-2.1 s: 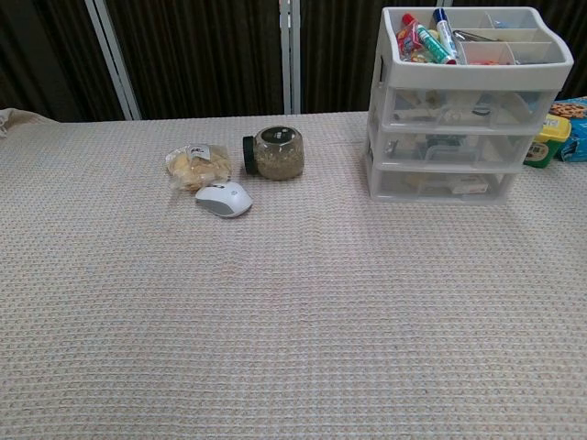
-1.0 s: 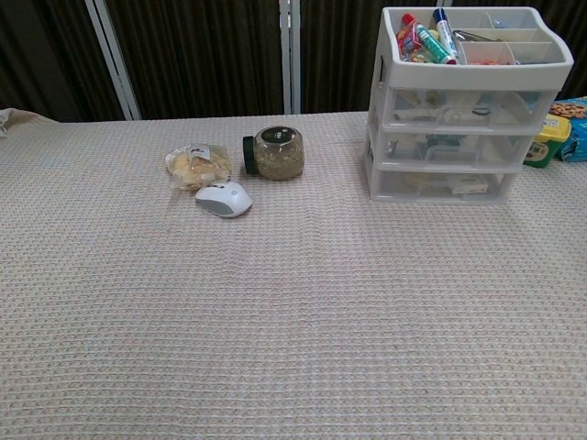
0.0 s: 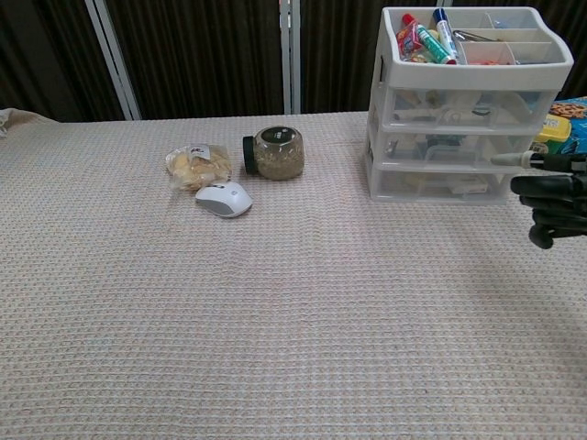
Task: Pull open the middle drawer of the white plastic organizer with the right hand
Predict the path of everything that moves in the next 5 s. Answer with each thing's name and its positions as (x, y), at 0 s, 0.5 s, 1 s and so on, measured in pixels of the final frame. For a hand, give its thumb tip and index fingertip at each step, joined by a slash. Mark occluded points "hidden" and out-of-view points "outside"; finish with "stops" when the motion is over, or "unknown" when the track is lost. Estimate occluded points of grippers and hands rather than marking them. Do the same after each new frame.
clear plastic middle drawer: (451, 147) (451, 147) (451, 147) (451, 146) (449, 146) (449, 146) (448, 148) (452, 157) (453, 162) stops
small green packet: (445, 142) (445, 142) (445, 142) (445, 142) (443, 142) (443, 142) (440, 144) (443, 151) (445, 156) stops
black five-fingered robot hand: (492, 159)/(511, 185) (458, 162)/(467, 177) (443, 163)/(445, 171) (443, 161)/(438, 162) (438, 160)/(433, 162) (437, 159)/(431, 161) (434, 162)/(428, 165) (440, 175)/(435, 178) (443, 179)/(444, 188) (450, 145)/(466, 184) (495, 120)/(510, 188)

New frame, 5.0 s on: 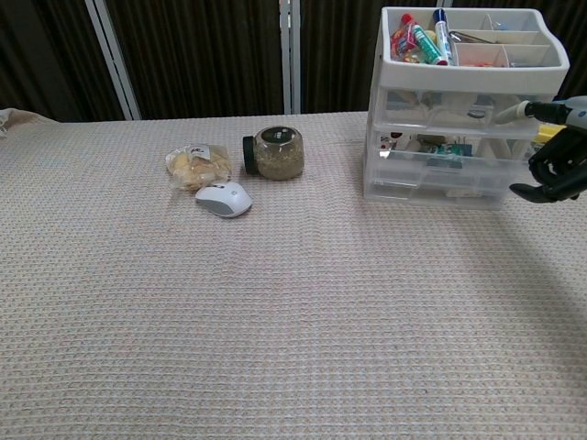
clear plastic middle drawer: (453, 162) (453, 162) (453, 163) (455, 168) (460, 176) (463, 181) stops
small green packet: (445, 156) (445, 156) (445, 157) (447, 164) (455, 176) (456, 182) (454, 186) stops
black five-fingered robot hand: (495, 120)/(510, 188) (493, 148)/(511, 195) (486, 172)/(500, 194) (488, 181)/(502, 197) (502, 194)/(515, 207) (500, 175)/(514, 213) (490, 135)/(508, 215) (479, 116)/(496, 173) (462, 127)/(472, 167) (446, 139)/(456, 178) (444, 157)/(453, 193)

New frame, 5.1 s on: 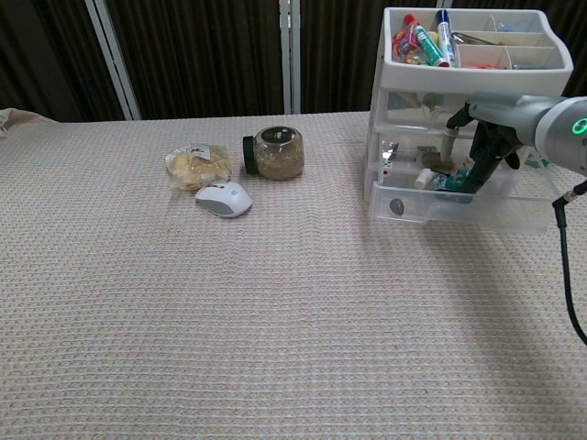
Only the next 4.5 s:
small green packet: (454, 187) (453, 185) (450, 182) (460, 156) (527, 131) hidden hidden hidden hidden hidden
black five-fingered robot hand: (444, 160)/(452, 196) (443, 171)/(450, 198) (441, 170)/(446, 195) (449, 142)/(452, 170) (514, 114)/(518, 147) outside outside outside outside outside

